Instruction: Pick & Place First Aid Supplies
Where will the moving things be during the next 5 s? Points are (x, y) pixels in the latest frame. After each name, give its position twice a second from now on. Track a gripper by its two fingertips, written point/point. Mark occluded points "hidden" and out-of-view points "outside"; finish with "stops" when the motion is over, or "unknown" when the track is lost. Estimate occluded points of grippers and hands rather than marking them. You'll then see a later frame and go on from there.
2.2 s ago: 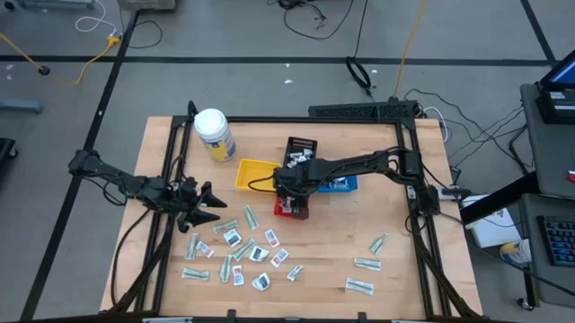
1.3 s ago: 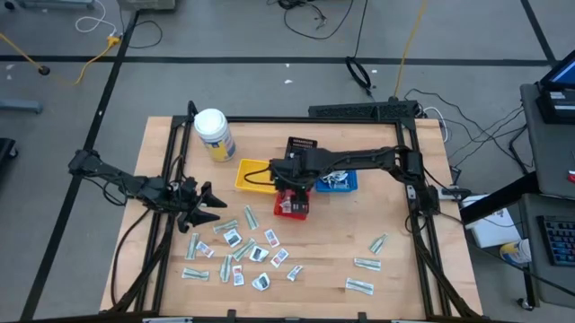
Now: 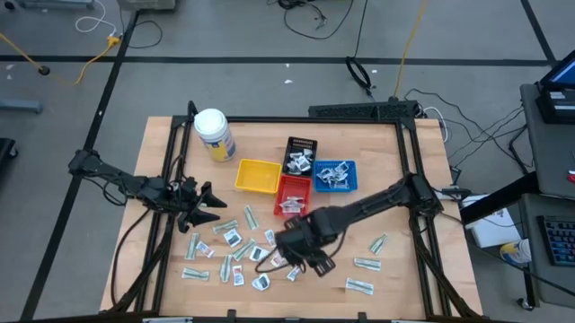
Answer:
robot's right gripper: (307, 258)/(299, 246) (305, 268)/(297, 256) (302, 274)/(295, 262) (300, 278)/(294, 271) (303, 274)/(303, 273) (311, 257)/(311, 257) (309, 241)/(309, 241) (302, 206)/(302, 206) (297, 183)/(297, 183) (291, 191)/(291, 191) (294, 199)/(294, 191)

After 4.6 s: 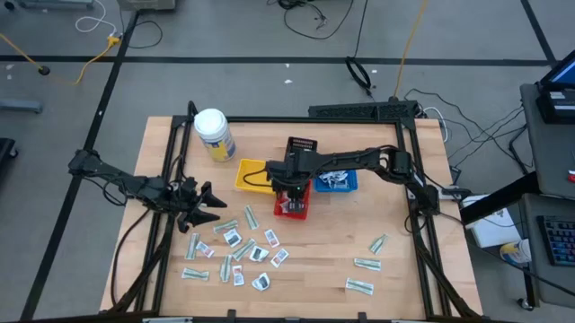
wrapped adhesive bandage: (378, 243) (378, 243) (378, 243) (378, 243) (378, 243) (378, 243) hidden hidden hidden hidden (294, 183)
robot's left gripper: (227, 207)/(220, 219) (227, 207)/(220, 219) (227, 207)/(220, 219) (227, 207)/(220, 219) (227, 207)/(220, 219) (227, 207)/(220, 219) (227, 207)/(220, 219) (227, 207)/(220, 219) (227, 207)/(220, 219) (227, 206)/(220, 218) (223, 189)/(217, 202)
robot's right gripper: (293, 194)/(293, 194) (295, 200)/(295, 189) (311, 206)/(309, 194) (363, 228)/(357, 216) (381, 235)/(375, 223) (385, 241)/(379, 229) (387, 241)/(381, 229) (385, 237)/(385, 237) (351, 232)/(351, 232) (304, 203)/(304, 203) (295, 186)/(295, 186)

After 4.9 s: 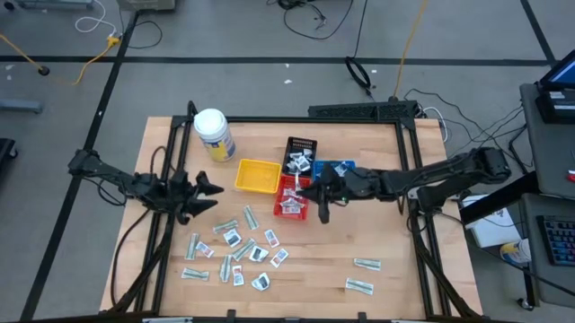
wrapped adhesive bandage: (297, 183) (282, 182) (273, 184) (271, 189) (263, 188) hidden hidden hidden hidden hidden (260, 186)
robot's left gripper: (224, 190)/(217, 202) (232, 186)/(229, 203) (268, 173)/(271, 190) (280, 184)/(281, 191) (274, 189)/(274, 189) (251, 195)/(251, 195) (245, 195)/(245, 195) (259, 177)/(259, 177) (259, 171)/(259, 181) (284, 172)/(286, 183) (277, 191)/(275, 203)
robot's right gripper: (296, 191)/(296, 191) (285, 182)/(285, 182) (272, 194)/(272, 194) (273, 200)/(273, 200) (278, 199)/(277, 193) (307, 193)/(305, 182) (317, 180)/(315, 168) (318, 180)/(317, 168) (318, 181)/(317, 169) (324, 186)/(323, 175) (339, 207)/(339, 197)

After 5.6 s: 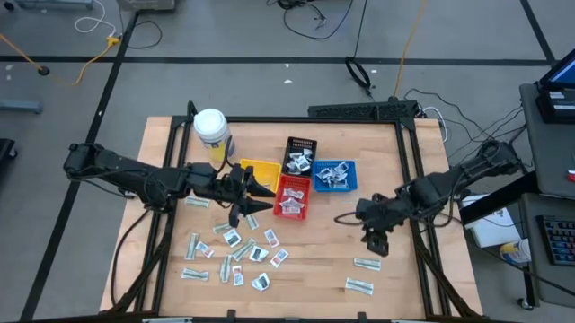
wrapped adhesive bandage: (367, 264) (367, 264) (367, 264) hidden (344, 239) (318, 221) (292, 205) (290, 203) (286, 204) (277, 205) hidden
robot's left gripper: (276, 195)/(274, 206) (276, 199)/(272, 209) (275, 201)/(272, 211) (275, 201)/(272, 211) (275, 201)/(272, 211) (276, 200)/(272, 210) (280, 192)/(279, 203) (294, 197)/(293, 208) (292, 206)/(292, 207) (262, 202)/(262, 202) (254, 182)/(254, 182)
robot's right gripper: (361, 240)/(362, 230) (375, 266)/(377, 255) (375, 271)/(377, 260) (371, 263)/(372, 262) (345, 244)/(345, 243) (309, 216)/(309, 216) (290, 209)/(290, 209) (290, 208)/(290, 208) (290, 211)/(290, 208) (299, 212)/(299, 203) (305, 206)/(304, 197)

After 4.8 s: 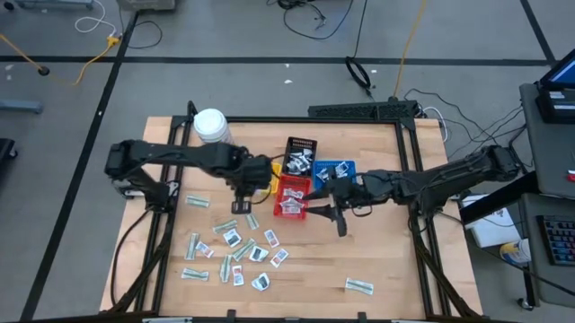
robot's left gripper: (253, 190)/(253, 190) (261, 172)/(261, 172) (263, 176)/(263, 177) (266, 170)/(267, 180) (279, 176)/(281, 184) (273, 195)/(270, 206) (272, 200)/(269, 209) (272, 204)/(268, 213) (271, 207)/(267, 216) stops
robot's right gripper: (303, 208)/(302, 198) (305, 207)/(304, 197) (305, 207)/(304, 197) (305, 207)/(304, 197) (306, 209)/(305, 200) (310, 211)/(311, 204) (339, 254)/(341, 249) (365, 283)/(369, 277) (366, 288)/(370, 280) (359, 287)/(363, 279) (353, 292)/(356, 284)

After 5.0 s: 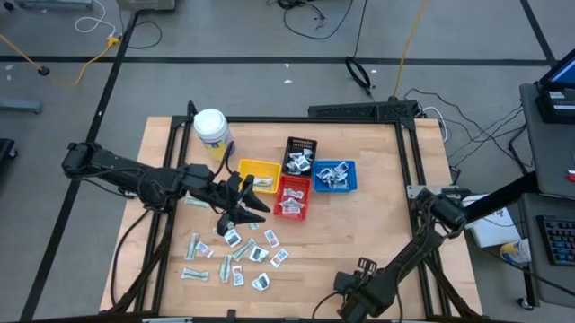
wrapped adhesive bandage: hidden hidden hidden (306, 226) (293, 208) (287, 200) (285, 200) (285, 200) hidden hidden hidden
robot's left gripper: (271, 211)/(266, 220) (270, 211)/(266, 220) (270, 211)/(266, 220) (271, 211)/(266, 220) (272, 204)/(268, 215) (273, 196)/(271, 207) (289, 195)/(287, 206) (292, 207)/(292, 208) (274, 209)/(274, 209) (248, 200)/(248, 200) (249, 179)/(249, 179)
robot's right gripper: (353, 292)/(356, 284) (351, 284)/(351, 284) (328, 247)/(328, 247) (303, 226)/(303, 226) (293, 213)/(293, 213) (287, 203)/(287, 203) (286, 200)/(286, 200) (286, 200)/(286, 200) (299, 201)/(299, 192) (317, 189)/(316, 179) (318, 189)/(317, 179)

